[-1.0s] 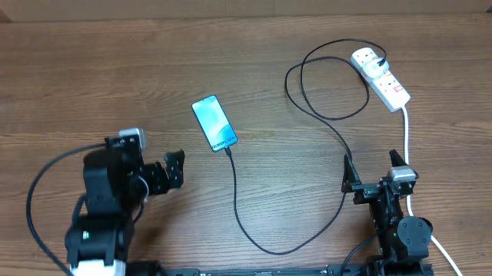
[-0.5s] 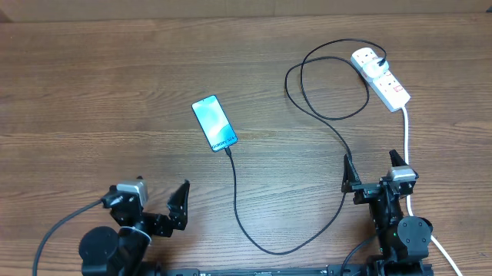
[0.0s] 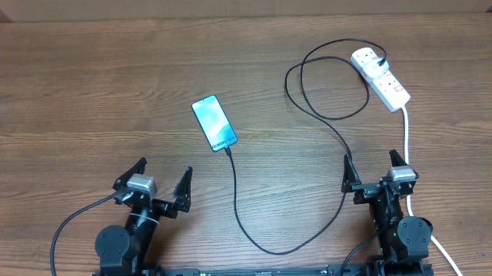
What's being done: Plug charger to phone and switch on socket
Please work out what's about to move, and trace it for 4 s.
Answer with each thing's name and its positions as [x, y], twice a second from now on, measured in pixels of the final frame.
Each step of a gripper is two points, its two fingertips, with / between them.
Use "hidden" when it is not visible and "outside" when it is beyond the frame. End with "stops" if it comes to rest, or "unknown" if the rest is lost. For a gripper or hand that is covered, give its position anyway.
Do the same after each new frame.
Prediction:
robot's left gripper: [145, 160]/[186, 169] [133, 161]/[176, 164] [119, 165]/[162, 162] [112, 167]/[156, 160] [118, 166]/[161, 161] stops

